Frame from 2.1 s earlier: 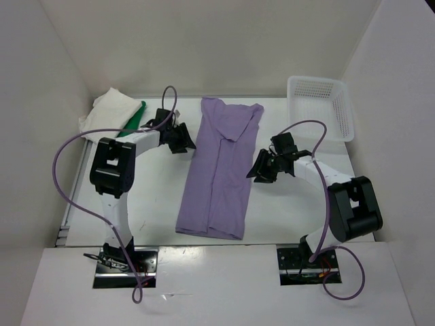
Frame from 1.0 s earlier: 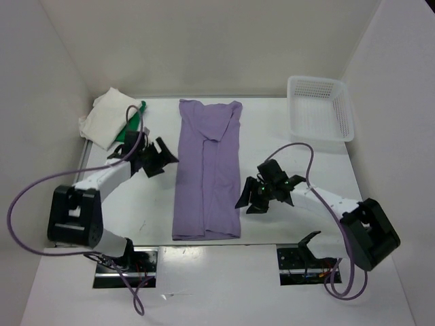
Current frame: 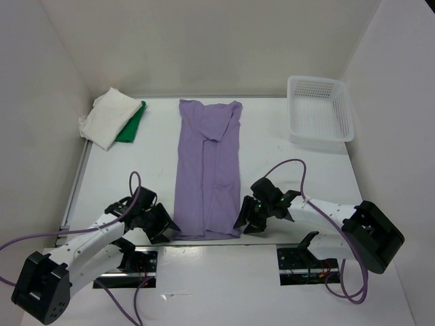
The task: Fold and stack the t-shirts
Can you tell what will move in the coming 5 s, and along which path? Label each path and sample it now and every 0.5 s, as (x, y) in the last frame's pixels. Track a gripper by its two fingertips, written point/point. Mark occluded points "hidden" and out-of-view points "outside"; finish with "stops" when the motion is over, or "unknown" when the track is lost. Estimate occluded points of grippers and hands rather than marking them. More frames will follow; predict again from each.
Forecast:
purple t-shirt: (208, 172) (208, 172) (208, 157) (209, 145) (210, 142) (210, 142) (211, 146) (211, 160) stops
robot's left gripper: (169, 239)/(179, 230) (176, 237)/(179, 233) (178, 213)/(178, 213) (178, 151)/(178, 151) (179, 146)/(185, 142) (189, 152)/(196, 147) (190, 178)/(196, 174) (185, 199)/(194, 195) (190, 192)/(199, 187) (188, 198)/(197, 193) (178, 193)/(188, 188)
robot's right gripper: (234, 227)/(243, 232) (233, 229)/(240, 232) (235, 217)/(235, 217) (236, 154)/(236, 154) (235, 144)/(238, 146) (238, 151)/(238, 151) (234, 176)/(234, 176) (246, 194)/(246, 194) (211, 175)/(211, 175) (208, 164)/(208, 164) (212, 147)/(212, 147)

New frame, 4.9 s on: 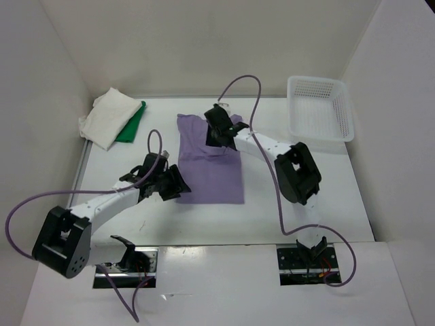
purple t-shirt: (211, 160) (210, 160) (210, 160) (210, 160) (209, 161) (210, 165) (215, 167) (216, 155) (214, 149) stops
robot's left gripper: (180, 195)/(190, 190) (172, 206)/(182, 200) (174, 204)/(183, 198) (176, 199)/(179, 197) (176, 198)/(176, 198) (179, 206)/(179, 206) (180, 168)/(180, 168) (191, 128)/(191, 128) (176, 126)/(182, 121) (195, 157)/(201, 153) (186, 160)/(197, 153)
robot's right gripper: (209, 143)/(209, 143) (207, 171)/(207, 171) (213, 156)/(213, 156) (233, 185)/(242, 188) (235, 200)/(241, 203) (242, 207)/(242, 207) (248, 174)/(248, 174) (249, 139)/(249, 139) (242, 122)/(248, 125) (229, 136)/(229, 136) (224, 135)/(225, 135)

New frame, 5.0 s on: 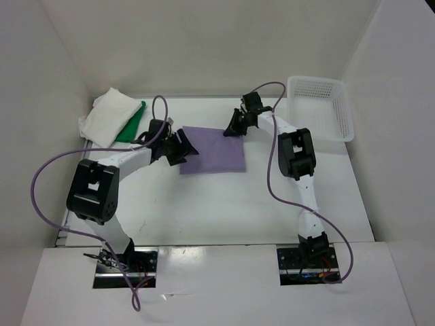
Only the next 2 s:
purple t-shirt: (213, 150) (214, 150) (211, 146) (150, 123) (120, 111)
robot's left gripper: (186, 160)/(197, 153) (176, 155)/(187, 147) (205, 139)/(205, 139) (123, 89)/(127, 80) (113, 150)/(117, 131)
robot's right gripper: (224, 135)/(225, 135) (224, 122)/(231, 125) (236, 144)/(242, 148) (246, 160)/(253, 164) (244, 164)/(251, 169)

